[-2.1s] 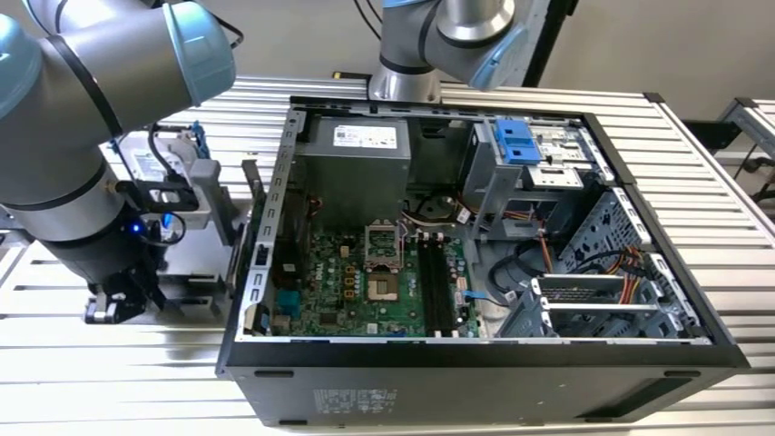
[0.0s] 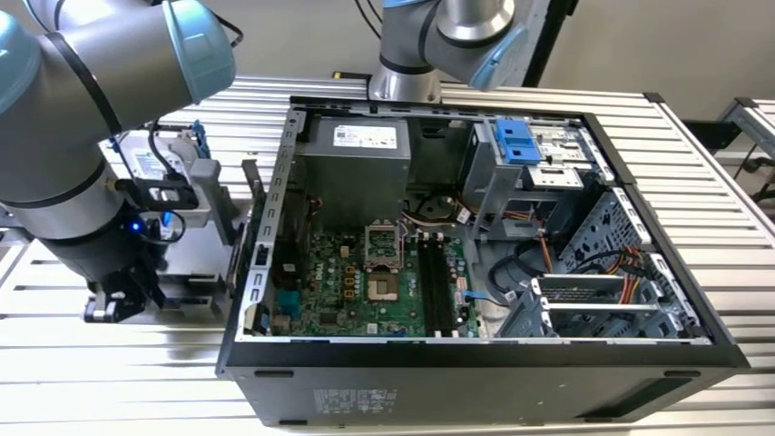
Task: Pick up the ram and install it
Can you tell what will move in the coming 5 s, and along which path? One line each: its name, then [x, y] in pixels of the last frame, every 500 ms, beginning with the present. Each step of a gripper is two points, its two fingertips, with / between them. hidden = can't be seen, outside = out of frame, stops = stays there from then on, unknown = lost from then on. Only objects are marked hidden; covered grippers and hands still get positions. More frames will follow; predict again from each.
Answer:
RAM stick: [153, 299] [152, 298] [150, 297] [148, 295] [145, 293] [143, 291] [141, 288] [138, 286] [136, 283] [132, 280] [129, 277]
gripper: [152, 305]/[152, 305] [150, 302]/[150, 302] [149, 300]/[149, 300] [148, 298]/[148, 298] [145, 295]/[145, 295] [143, 292]/[143, 292] [142, 290]/[142, 290] [140, 288]/[140, 288] [138, 285]/[138, 285] [135, 281]/[135, 281] [133, 278]/[133, 278]

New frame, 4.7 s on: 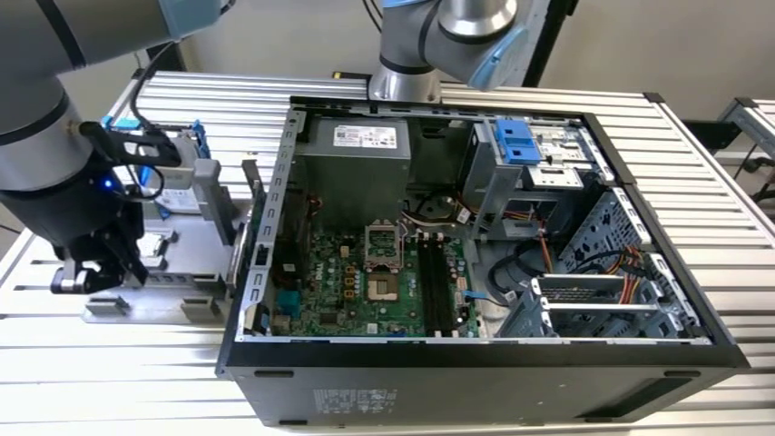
RAM stick: [131, 279] [128, 276] [124, 272] [120, 268] [116, 263] [111, 259] [107, 254] [103, 250] [100, 246] [97, 242] [94, 238]
gripper: [134, 280]/[134, 280] [132, 277]/[132, 277] [130, 273]/[130, 273] [127, 269]/[127, 269] [123, 264]/[123, 264] [120, 259]/[120, 259] [116, 254]/[116, 254] [113, 249]/[113, 249] [110, 245]/[110, 245] [107, 241]/[107, 241] [105, 238]/[105, 238]

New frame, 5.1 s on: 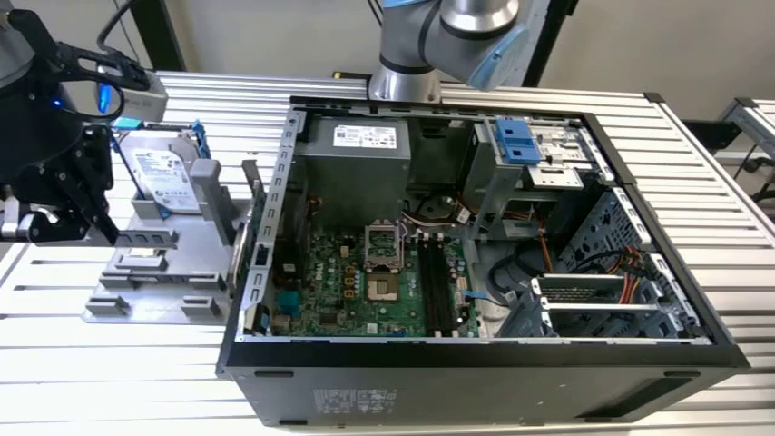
RAM stick: [93, 237] [93, 237] [90, 235] [87, 231] [83, 225] [80, 221] [76, 216] [73, 212] [69, 207] [66, 202] [62, 197]
gripper: [105, 238]/[105, 238] [105, 238]/[105, 238] [103, 236]/[103, 236] [100, 231]/[100, 231] [96, 225]/[96, 225] [93, 221]/[93, 221] [89, 216]/[89, 216] [86, 211]/[86, 211] [82, 206]/[82, 206] [78, 200]/[78, 200] [74, 194]/[74, 194]

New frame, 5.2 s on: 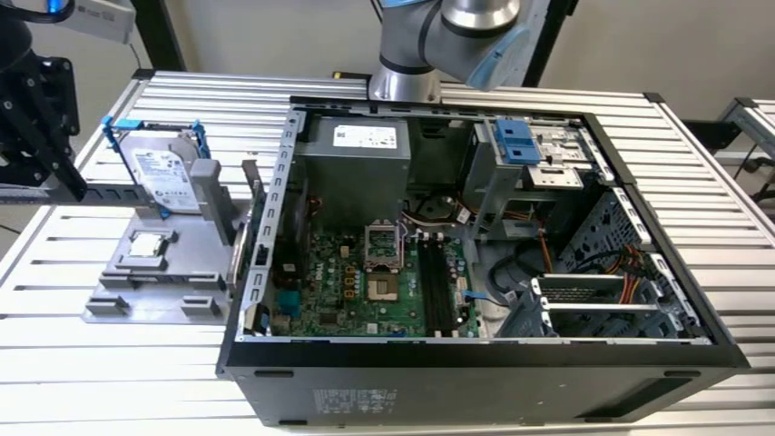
RAM stick: [61, 195] [56, 188] [53, 184] [51, 182] [52, 182] [62, 182] [75, 182] [88, 182] [101, 181] [115, 181] [128, 181]
gripper: [72, 192]/[72, 192] [68, 186]/[68, 186] [64, 180]/[64, 180] [63, 179]/[63, 179] [64, 179]/[64, 179] [73, 179]/[73, 179] [85, 179]/[85, 179] [98, 179]/[98, 179] [111, 179]/[111, 179] [124, 179]/[124, 179] [138, 179]/[138, 179]

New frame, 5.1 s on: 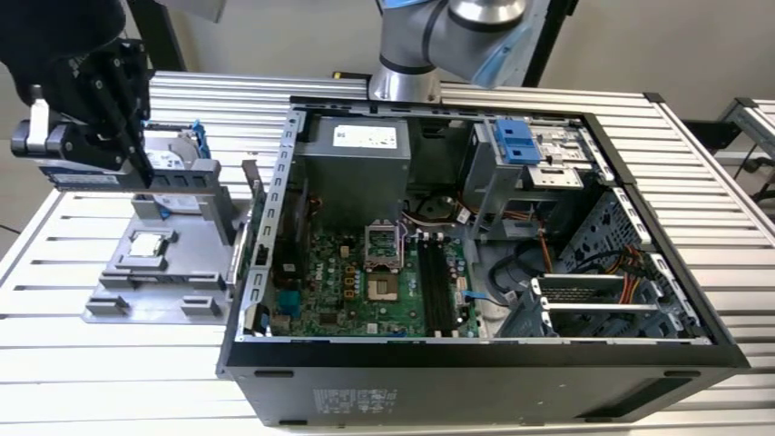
RAM stick: [131, 180] [145, 180] [159, 180] [172, 180] [187, 180] [201, 180] [217, 180] [233, 180] [249, 180] [264, 180] [278, 180]
gripper: [141, 179]/[141, 179] [155, 180]/[155, 180] [170, 180]/[170, 180] [184, 180]/[184, 180] [198, 180]/[198, 180] [212, 180]/[212, 180] [226, 180]/[226, 180] [248, 180]/[248, 180] [262, 180]/[262, 180] [275, 180]/[275, 180] [289, 180]/[289, 180]

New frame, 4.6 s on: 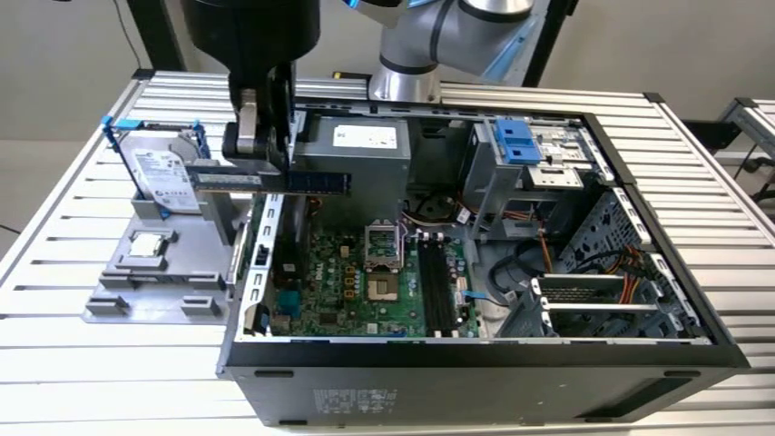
RAM stick: [268, 180] [281, 180] [294, 180] [307, 180] [320, 180] [331, 180] [343, 180] [354, 180] [366, 180] [377, 180] [388, 180]
gripper: [278, 180]/[278, 180] [291, 180]/[291, 180] [304, 181]/[304, 181] [316, 181]/[316, 181] [328, 181]/[328, 181] [340, 181]/[340, 181] [352, 181]/[352, 181] [362, 181]/[362, 181] [373, 181]/[373, 181] [384, 181]/[384, 181] [394, 181]/[394, 181]

